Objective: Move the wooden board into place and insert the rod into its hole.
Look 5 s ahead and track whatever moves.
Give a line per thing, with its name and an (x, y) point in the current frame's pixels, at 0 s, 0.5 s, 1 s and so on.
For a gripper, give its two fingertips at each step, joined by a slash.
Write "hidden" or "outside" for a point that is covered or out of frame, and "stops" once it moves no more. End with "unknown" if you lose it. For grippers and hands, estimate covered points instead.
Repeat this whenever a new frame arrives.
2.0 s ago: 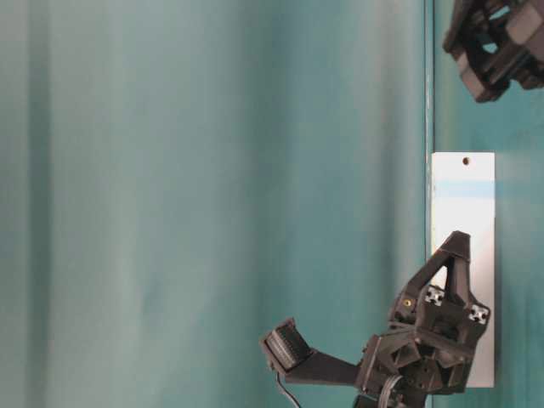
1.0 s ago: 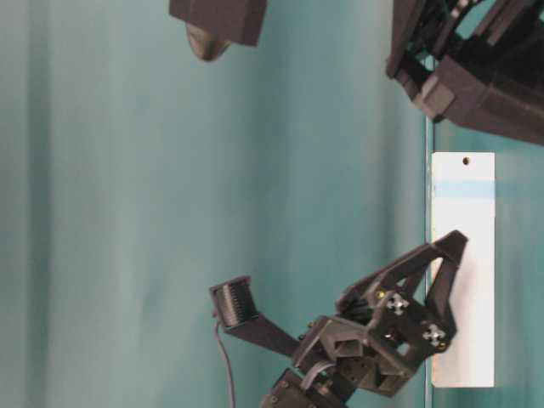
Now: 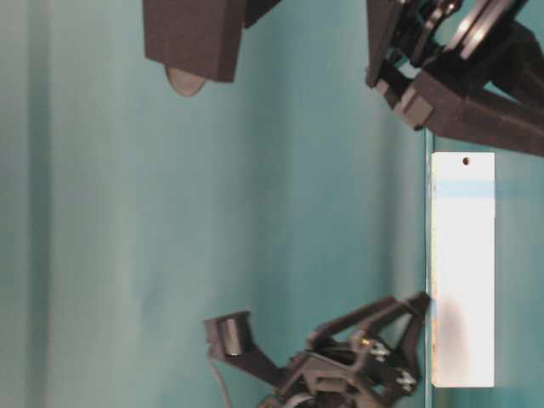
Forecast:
white wooden board with blue stripe: (463, 269) (464, 270) (465, 270) (463, 271) (458, 272) (442, 213) (472, 127) (496, 58) (529, 28) (542, 17) (542, 17)
left gripper: (427, 295)/(392, 298) (454, 292)/(416, 298) (482, 288)/(440, 298) (492, 285)/(452, 296) (484, 286)/(446, 296) (472, 225)/(441, 236) (508, 134)/(478, 148) (526, 56)/(503, 73) (542, 18)/(536, 29) (542, 0)/(542, 0) (542, 0)/(542, 0)
right gripper: (542, 161)/(542, 106) (468, 135)/(449, 133) (392, 109)/(353, 160) (346, 95)/(296, 176) (299, 101)/(260, 175) (272, 99)/(242, 169) (269, 98)/(240, 167) (275, 100)/(245, 169) (284, 106)/(251, 174) (287, 111)/(255, 177) (291, 114)/(258, 179)

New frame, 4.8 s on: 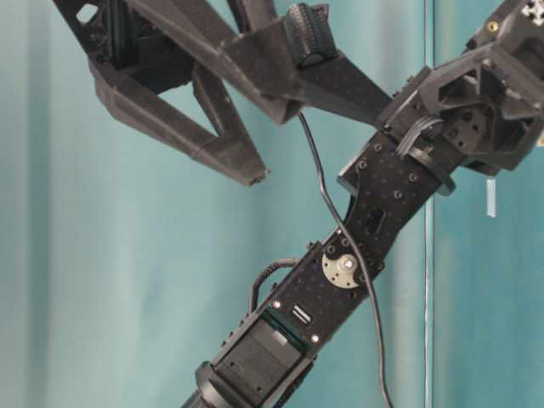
white wooden board with blue stripe: (542, 17) (542, 17) (542, 22) (542, 56) (541, 76) (541, 76) (541, 76) hidden hidden (541, 76) (542, 76)
left gripper: (542, 0)/(542, 0) (542, 0)/(542, 0) (542, 2)/(542, 10) (542, 81)/(542, 77) (542, 127)/(542, 116) (542, 144)/(542, 126) (542, 180)/(542, 159) (542, 204)/(542, 179) (542, 208)/(542, 183) outside outside
right gripper: (291, 113)/(259, 178) (291, 116)/(256, 181) (291, 115)/(256, 181) (297, 111)/(262, 177) (331, 106)/(288, 175) (471, 131)/(391, 204) (536, 198)/(519, 241) (542, 276)/(542, 287) outside outside outside

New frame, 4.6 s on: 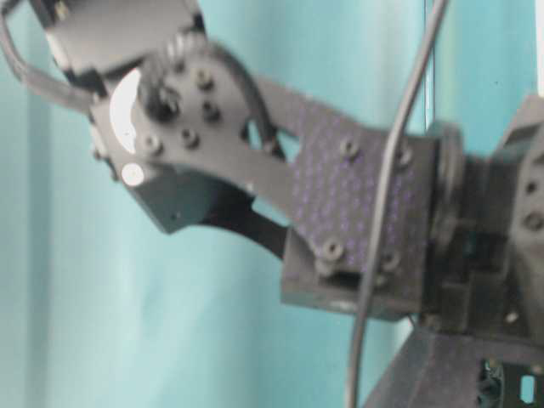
small wooden rod: hidden hidden hidden hidden hidden hidden hidden hidden (338, 137) (328, 71) (356, 68)
right gripper: outside outside outside outside outside outside outside (542, 251)/(542, 268) (340, 164)/(328, 182) (319, 88)/(307, 103) (346, 78)/(332, 90)

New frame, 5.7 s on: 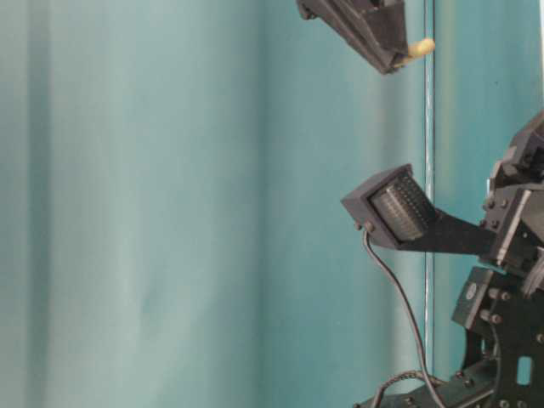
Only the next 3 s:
small wooden rod: (416, 51) (464, 61) (508, 80) (528, 81) (542, 77) (542, 78) hidden
right gripper: (402, 61)/(388, 71) (452, 70)/(434, 80) (497, 88)/(478, 101) (519, 89)/(500, 102) (535, 85)/(517, 99) (538, 81)/(521, 96) (542, 57)/(535, 71)

